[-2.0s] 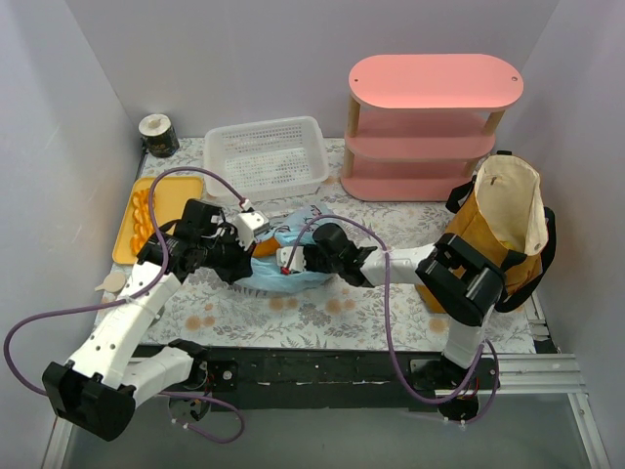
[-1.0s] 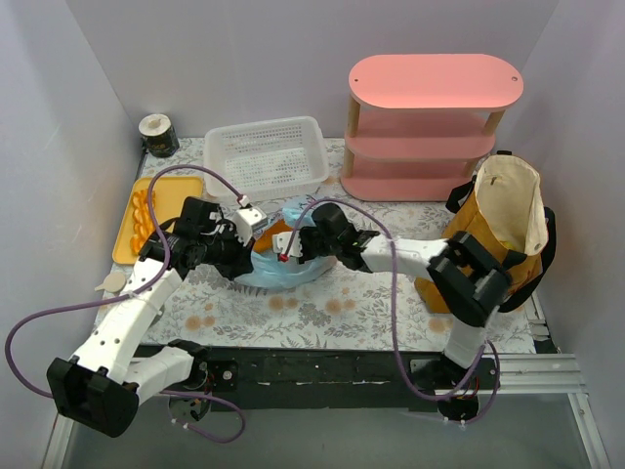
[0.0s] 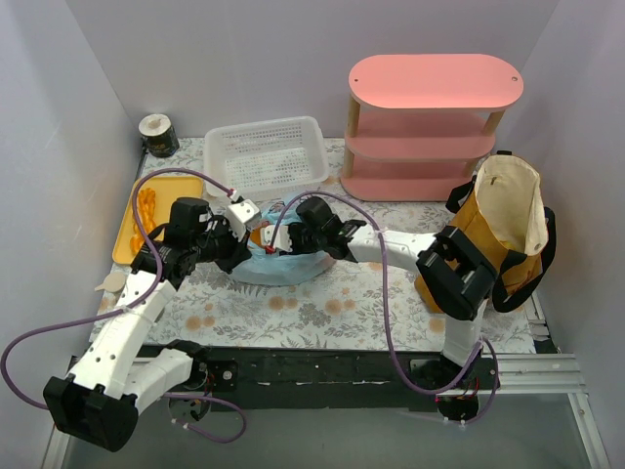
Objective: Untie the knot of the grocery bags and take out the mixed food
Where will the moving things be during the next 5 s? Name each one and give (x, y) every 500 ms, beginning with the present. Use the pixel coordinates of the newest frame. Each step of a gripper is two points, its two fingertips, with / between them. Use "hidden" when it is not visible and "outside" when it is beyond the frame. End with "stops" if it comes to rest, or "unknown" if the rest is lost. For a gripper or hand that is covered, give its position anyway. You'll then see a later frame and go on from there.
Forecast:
light blue plastic bag: (284, 246) (284, 242) (282, 238) (280, 238) (282, 241) (288, 249) (296, 253) (297, 253) (301, 254) (307, 254) (314, 254)
golden bread loaf: (279, 237) (279, 236) hidden (278, 228) (278, 230) hidden (294, 252) (294, 251) (296, 253) (307, 249) (317, 244)
robot's left gripper: (251, 253)/(252, 255) (251, 255)/(252, 257) (253, 255)/(254, 256) (260, 245)/(261, 246) (249, 261)/(250, 262) (246, 278)/(247, 280) (254, 261)/(255, 263) (254, 258)/(255, 259) (253, 250)/(254, 251) (249, 250)/(250, 251) (247, 250)/(248, 251)
robot's right gripper: (289, 251)/(288, 238) (283, 241)/(282, 227) (292, 239)/(292, 239) (313, 247)/(313, 247) (287, 235)/(287, 235) (332, 278)/(332, 278) (298, 251)/(297, 241) (294, 251)/(293, 237) (306, 247)/(306, 247) (322, 249)/(322, 249) (341, 248)/(341, 248)

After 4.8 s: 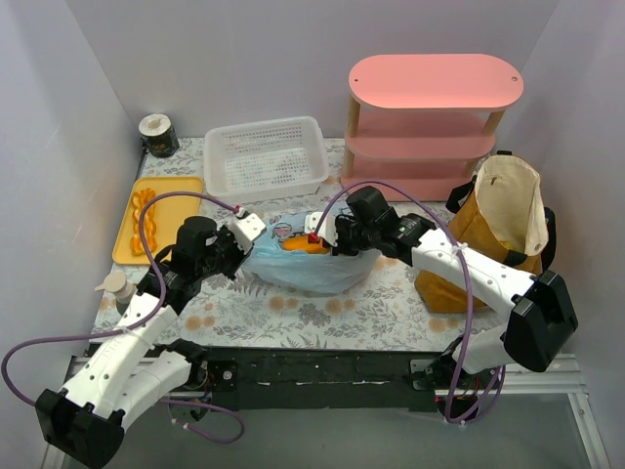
golden bread loaf: (313, 245) (325, 241) (314, 222) (312, 215) (313, 215) (313, 216) (310, 217) hidden hidden hidden hidden
robot's left gripper: (248, 251)/(249, 253) (249, 249)/(250, 251) (246, 221)/(268, 243) (247, 183)/(268, 223) (276, 193)/(278, 220) (290, 206)/(289, 221) (289, 216)/(289, 219) (265, 211)/(267, 214) (216, 166)/(219, 167) (217, 90)/(220, 90) (193, 54)/(196, 53)
robot's right gripper: (332, 245)/(332, 245) (339, 243)/(339, 243) (320, 224)/(320, 224) (319, 218)/(319, 218) (321, 216)/(321, 216) (322, 216)/(322, 216) (325, 229)/(335, 197) (353, 196)/(375, 171) (350, 194)/(371, 169) (350, 199)/(370, 174) (350, 203)/(370, 179)

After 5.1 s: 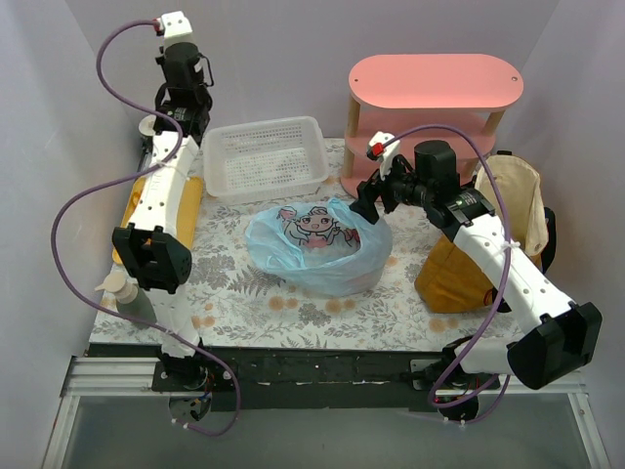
golden bread loaf: hidden (175, 163) (171, 195) (157, 205) (157, 214) (160, 225) stops
robot's left gripper: (177, 70)/(179, 70) (167, 165)/(169, 163) (168, 191)/(170, 189) (155, 201)/(156, 199) (148, 216)/(149, 214) (138, 244)/(157, 216) (146, 190)/(162, 159) (148, 50)/(157, 23) (185, 43)/(187, 14) (187, 48)/(187, 16) (186, 48)/(189, 19)
robot's right gripper: (350, 205)/(370, 181) (349, 207)/(368, 184) (349, 213)/(367, 190) (351, 217)/(369, 194) (349, 220)/(366, 197) (345, 215)/(363, 192) (346, 214)/(363, 192) (345, 212)/(362, 189) (340, 212)/(358, 192) (331, 202)/(350, 183) (328, 205)/(346, 185)

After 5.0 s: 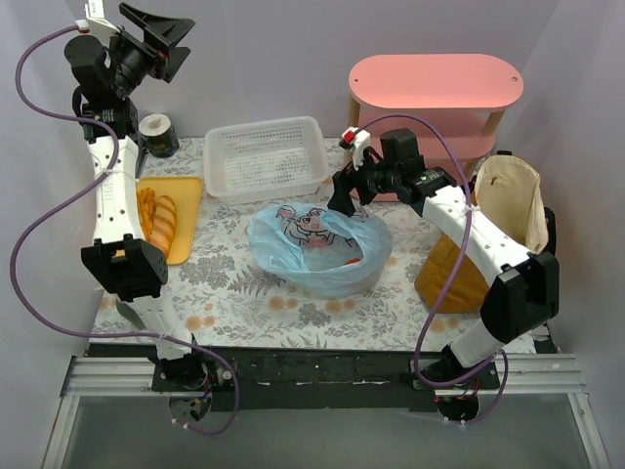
light blue plastic bag: (320, 249) (320, 249) (321, 252) (324, 258) (328, 264) (336, 269) (339, 268) (338, 267) stops
round orange fruit: (353, 266) (353, 266) (353, 266) hidden hidden hidden hidden (346, 249) (338, 227) (324, 188) (306, 168)
robot's left gripper: (186, 48)/(189, 20) (173, 145)/(185, 124) (177, 141)/(201, 136) (241, 169)/(261, 172) (270, 222)/(287, 227) (275, 224)/(289, 230) (278, 225)/(292, 231) (279, 216)/(293, 224) (279, 201)/(293, 209) (288, 177)/(297, 182) (293, 171)/(302, 171)
robot's right gripper: (328, 205)/(346, 185) (331, 204)/(350, 176) (309, 224)/(320, 191) (315, 289)/(316, 261) (339, 289)/(343, 260) (356, 287)/(363, 256) (368, 284)/(370, 260) (350, 266)/(351, 240) (332, 224)/(338, 193) (320, 201)/(324, 172) (301, 189)/(304, 160)

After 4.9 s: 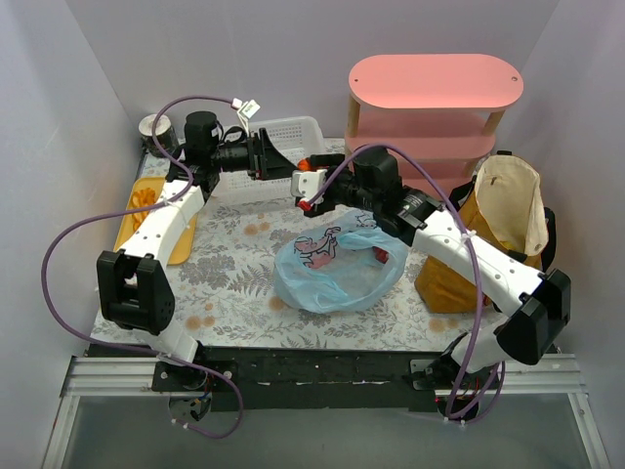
round orange fruit: (308, 168) (299, 166) hidden hidden (292, 145) (295, 152) (294, 154) (277, 155) stops
robot's left gripper: (292, 171)/(302, 171) (295, 172)/(302, 171) (298, 169)/(303, 168) (283, 137)/(293, 134) (283, 147)/(293, 144) (286, 152)/(295, 149) (280, 157)/(296, 153) (259, 153)/(285, 153) (291, 144)/(316, 174) (300, 220)/(318, 248) (308, 229)/(320, 245)
robot's right gripper: (303, 190)/(306, 160) (295, 188)/(298, 159) (298, 187)/(307, 156) (357, 166)/(378, 137) (385, 175)/(405, 144) (389, 179)/(406, 148) (386, 184)/(402, 154) (375, 199)/(386, 173) (344, 259)/(344, 259) (360, 274)/(360, 274) (381, 239)/(381, 239)

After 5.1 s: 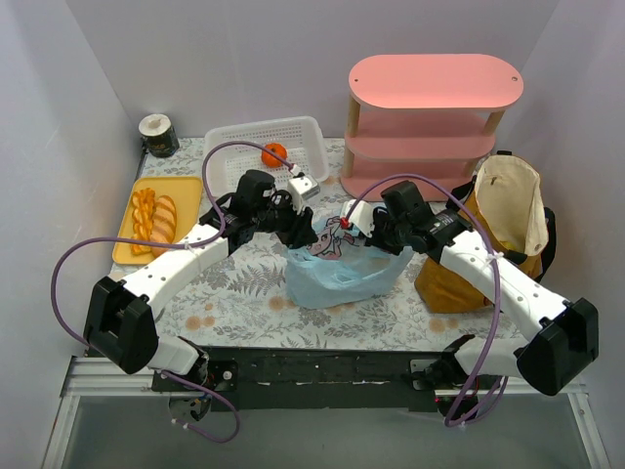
light blue plastic bag: (346, 260) (344, 256) (344, 251) (346, 249) (345, 244) (345, 244) (345, 246) (346, 248) (345, 250) (350, 256) (357, 259)
bunch of red grapes: hidden hidden hidden hidden hidden hidden hidden (349, 231) (341, 244) (338, 214) (340, 203)
robot's left gripper: (313, 231)/(319, 239) (318, 231)/(320, 234) (320, 235)/(321, 236) (317, 229)/(318, 230) (318, 212)/(319, 213) (319, 215)/(320, 216) (319, 225)/(320, 226) (317, 229)/(318, 230) (314, 229)/(314, 230) (300, 202)/(318, 230) (299, 198)/(312, 219)
robot's right gripper: (377, 241)/(377, 239) (370, 252)/(372, 239) (359, 242)/(360, 229) (356, 229)/(356, 229) (337, 232)/(337, 232) (359, 242)/(361, 232) (366, 238)/(373, 219) (367, 229)/(367, 229) (355, 256)/(355, 256) (345, 206)/(345, 206) (346, 200)/(346, 200)

